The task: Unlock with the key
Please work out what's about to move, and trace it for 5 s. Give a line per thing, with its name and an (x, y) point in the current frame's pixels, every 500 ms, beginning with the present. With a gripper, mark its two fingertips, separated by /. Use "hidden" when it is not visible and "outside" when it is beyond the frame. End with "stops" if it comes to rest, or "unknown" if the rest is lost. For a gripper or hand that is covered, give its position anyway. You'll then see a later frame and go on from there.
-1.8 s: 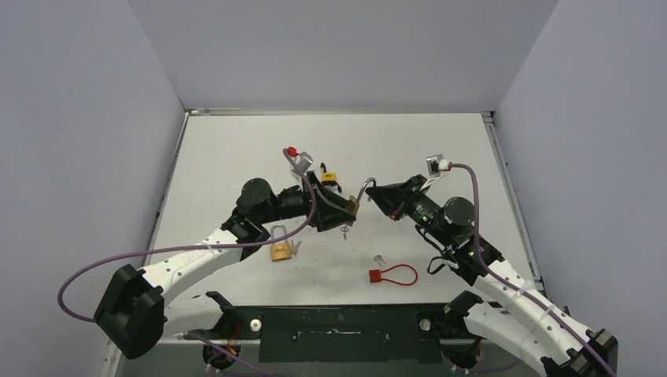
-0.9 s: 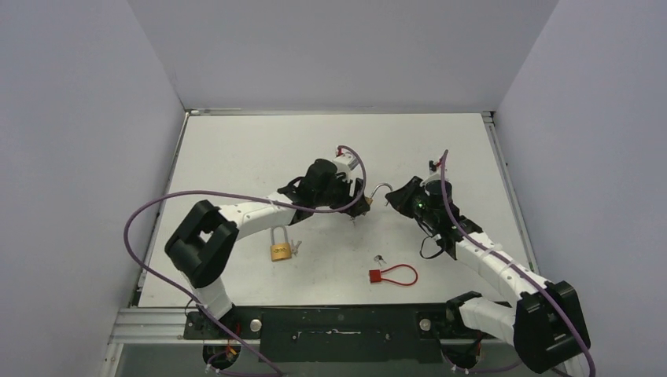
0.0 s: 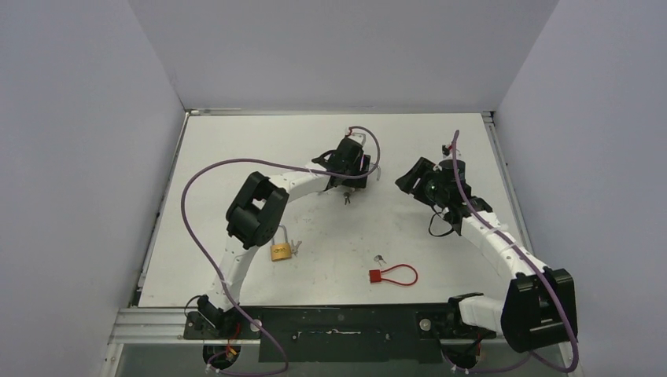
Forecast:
small silver keys on a ring: (379, 259) (379, 259) (379, 259) (379, 260) (374, 259) (361, 239) (349, 215) (344, 215) hidden hidden hidden
robot's left gripper: (345, 178)/(363, 181) (345, 186)/(368, 190) (330, 185)/(355, 189) (302, 189)/(329, 189) (295, 192)/(321, 191) (289, 202)/(315, 198) (317, 206)/(331, 209) (343, 208)/(354, 223) (352, 219)/(352, 221) (356, 210)/(356, 211) (356, 197)/(356, 197)
robot's right gripper: (398, 182)/(412, 190) (401, 203)/(417, 211) (379, 241)/(389, 241) (374, 254)/(383, 253) (375, 255)/(378, 255) (363, 237)/(365, 237) (351, 207)/(353, 207) (342, 206)/(343, 206) (343, 210)/(344, 210) (347, 202)/(361, 199) (351, 199)/(359, 195)

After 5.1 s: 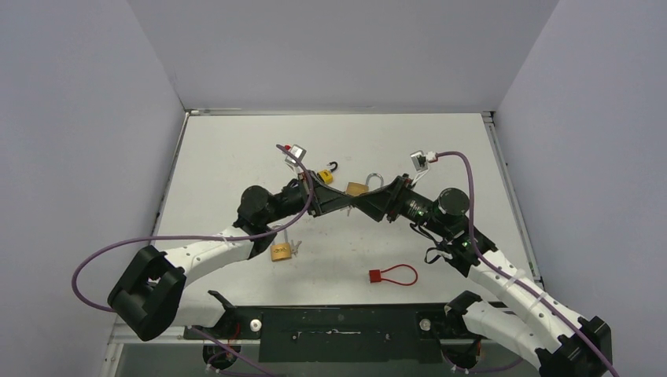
small silver keys on a ring: hidden (349, 204) hidden hidden (347, 213) (349, 219) hidden (353, 229) (341, 241) (343, 247) (337, 226)
robot's left gripper: (356, 197)/(355, 197) (354, 194)/(354, 194) (353, 193)/(353, 193) (353, 193)/(353, 193) (341, 189)/(345, 190) (317, 199)/(333, 199) (313, 206)/(330, 207) (319, 223)/(335, 224) (337, 227)/(340, 231) (343, 241)/(343, 241) (340, 229)/(340, 230)
robot's right gripper: (351, 198)/(359, 195) (352, 199)/(360, 196) (346, 204)/(350, 203) (344, 204)/(345, 204) (348, 209)/(349, 209) (356, 235)/(358, 235) (386, 250)/(388, 249) (359, 236)/(361, 234) (346, 245)/(347, 243) (346, 249)/(347, 247) (341, 240)/(351, 224)

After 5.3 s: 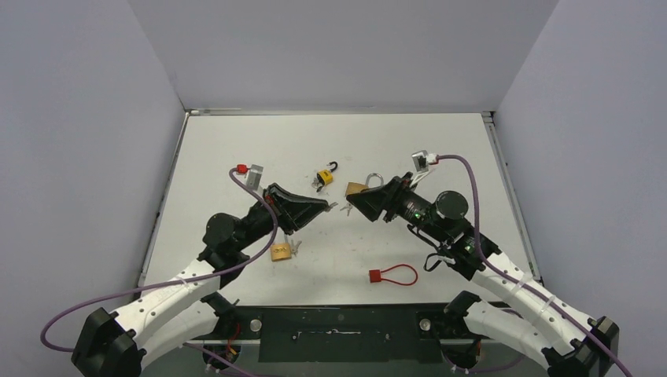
small silver keys on a ring: (331, 206) (318, 187) (318, 186) (317, 185) (320, 189) (327, 205) (332, 222) stops
robot's left gripper: (327, 201)/(327, 202) (313, 181)/(313, 182) (312, 180)/(312, 180) (312, 179)/(312, 179) (303, 184)/(309, 190) (321, 193)/(330, 204) (337, 219)/(337, 220) (336, 217)/(336, 218) (336, 216)/(336, 218) (336, 215)/(336, 216) (323, 198)/(330, 215)
robot's right gripper: (347, 197)/(360, 192) (334, 176)/(336, 176) (323, 177)/(325, 176) (321, 176)/(321, 176) (324, 178)/(325, 178) (327, 198)/(328, 197) (330, 213)/(330, 211) (332, 211)/(337, 200) (327, 208)/(330, 201) stops

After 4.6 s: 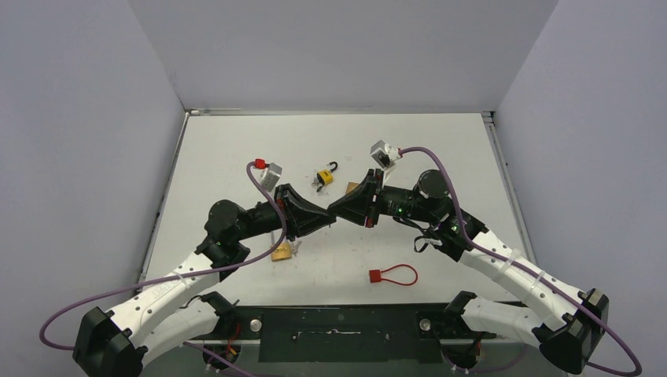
robot's left gripper: (335, 214)/(336, 216) (319, 197)/(328, 210) (327, 203)/(331, 210) (328, 206)/(330, 213) (331, 213)/(331, 219) (334, 216)/(334, 218) (324, 202)/(325, 203) (330, 208)/(330, 217) (333, 217)/(332, 218) (321, 202)/(321, 203) (321, 201)/(325, 211)

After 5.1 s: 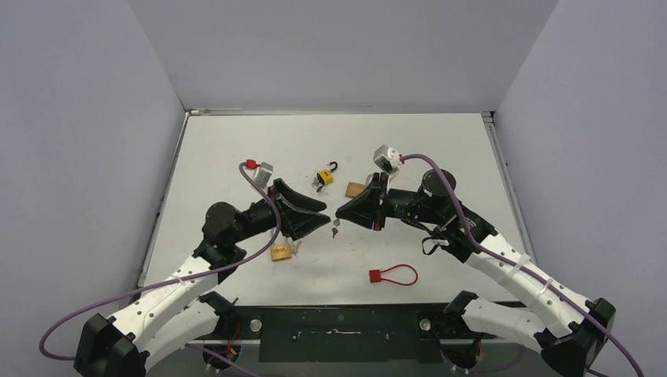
small silver keys on a ring: (336, 227) (336, 229) (336, 231) (337, 216) (335, 209) (331, 208) (329, 207) (325, 209) stops
robot's left gripper: (326, 204)/(329, 216) (337, 223)/(337, 228) (340, 223)/(340, 225) (339, 206)/(339, 207) (335, 200)/(335, 200) (331, 197)/(331, 198) (329, 197)/(328, 197) (328, 214)/(327, 196) (327, 213)/(323, 201) (325, 207)/(324, 204) (322, 203)/(321, 202)
robot's right gripper: (336, 213)/(336, 211) (331, 221)/(331, 219) (328, 222)/(335, 205) (329, 228)/(337, 207) (328, 217)/(329, 216) (328, 217)/(328, 215) (328, 214)/(329, 212) (321, 213)/(322, 212) (320, 221)/(321, 220) (320, 225)/(321, 224) (318, 229)/(324, 221)

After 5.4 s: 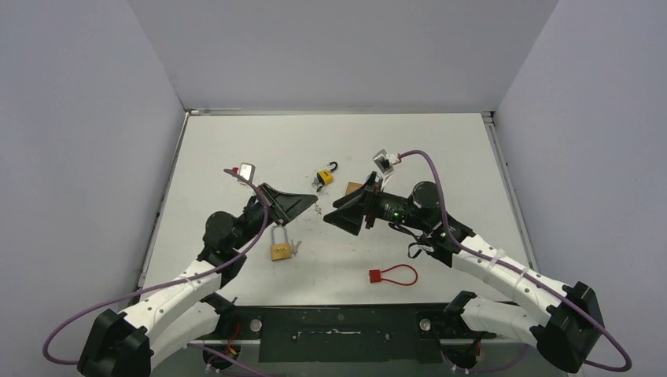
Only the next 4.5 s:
small silver keys on a ring: (318, 208) (315, 210) (314, 209) (312, 208) (313, 208) (313, 209) (326, 205) (369, 196) (412, 197) (424, 207)
robot's left gripper: (316, 195)/(316, 195) (313, 191)/(313, 192) (311, 190)/(311, 191) (311, 190)/(311, 191) (311, 190)/(311, 191) (310, 191)/(310, 192) (296, 181)/(305, 184) (321, 208)/(339, 217) (371, 252)/(387, 276) (372, 271)/(378, 282)
robot's right gripper: (324, 216)/(333, 203) (318, 207)/(322, 199) (314, 206)/(315, 202) (313, 205)/(313, 203) (311, 205)/(312, 202) (312, 204)/(312, 203) (319, 202)/(320, 201) (373, 186)/(375, 185) (427, 201)/(428, 202) (432, 205)/(434, 207)

